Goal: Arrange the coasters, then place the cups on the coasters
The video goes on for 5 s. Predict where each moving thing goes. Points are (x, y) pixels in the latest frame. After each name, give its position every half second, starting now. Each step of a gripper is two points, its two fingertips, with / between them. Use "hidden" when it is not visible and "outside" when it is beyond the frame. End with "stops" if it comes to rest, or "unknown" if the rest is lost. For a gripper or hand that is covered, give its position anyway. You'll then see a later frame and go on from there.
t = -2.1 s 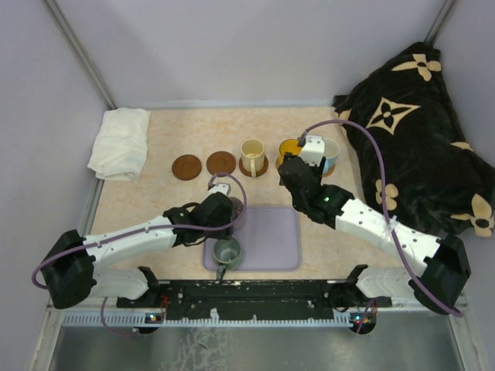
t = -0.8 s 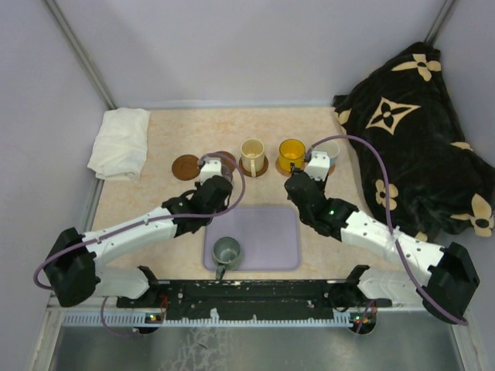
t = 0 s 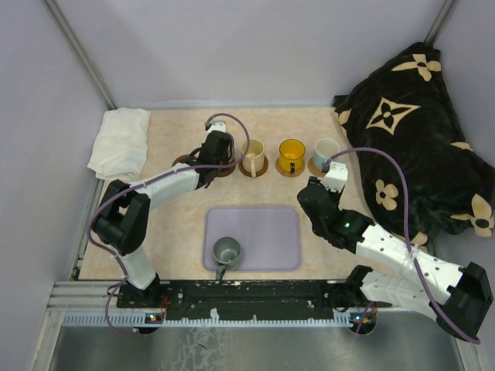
robot's left gripper: (220, 160)/(223, 160) (220, 160)/(224, 160) (219, 164)/(223, 163) (218, 167)/(222, 167) (217, 169)/(221, 168) (217, 169)/(221, 168) (218, 168)/(221, 168) (215, 173)/(223, 172) (210, 176)/(226, 174) (200, 177)/(221, 174) (200, 223)/(221, 223)
robot's right gripper: (311, 190)/(325, 193) (311, 192)/(325, 194) (310, 193)/(323, 195) (309, 193)/(322, 196) (307, 194)/(320, 196) (305, 195)/(318, 198) (303, 197)/(316, 199) (301, 196)/(314, 198) (300, 197)/(313, 199) (301, 195)/(317, 197) (301, 182)/(318, 184)

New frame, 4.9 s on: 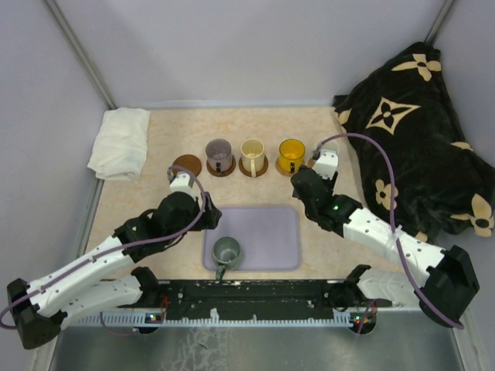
gray-green mug: (227, 254) (227, 254) (227, 254) (227, 254) (226, 252) (226, 247) (220, 230) (204, 206) (189, 179) (185, 160) (188, 148)
robot's left gripper: (200, 213)/(221, 213) (208, 244)/(228, 248) (215, 265)/(231, 271) (217, 270)/(227, 272) (217, 273)/(222, 274) (216, 268)/(221, 269) (216, 249)/(221, 250) (197, 222)/(202, 222) (187, 191)/(191, 191) (181, 173)/(186, 172) (187, 158)/(192, 158)
robot's right gripper: (302, 182)/(319, 185) (298, 179)/(315, 182) (298, 179)/(315, 181) (298, 178)/(315, 181) (298, 180)/(315, 183) (300, 184)/(317, 187) (303, 191)/(319, 193) (305, 200)/(320, 202) (317, 200)/(335, 204) (335, 185)/(355, 192) (332, 179)/(352, 187)

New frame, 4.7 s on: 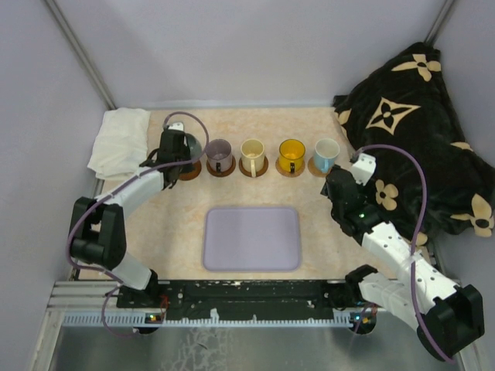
gray-green mug: (187, 150) (189, 147) (188, 153) (186, 159) stops
robot's left gripper: (185, 163)/(189, 163) (187, 158)/(191, 158) (185, 164)/(189, 163) (183, 172)/(187, 172) (182, 174)/(186, 174) (182, 173)/(186, 173) (181, 174)/(188, 172) (175, 170)/(192, 167) (168, 165)/(192, 160) (141, 159)/(167, 149) (120, 170)/(145, 157)
robot's right gripper: (334, 181)/(354, 189) (331, 179)/(351, 187) (330, 179)/(350, 187) (328, 180)/(348, 187) (327, 180)/(347, 188) (326, 182)/(346, 189) (325, 183)/(345, 191) (324, 184)/(344, 191) (326, 183)/(348, 191) (356, 162)/(383, 177) (376, 162)/(402, 181)

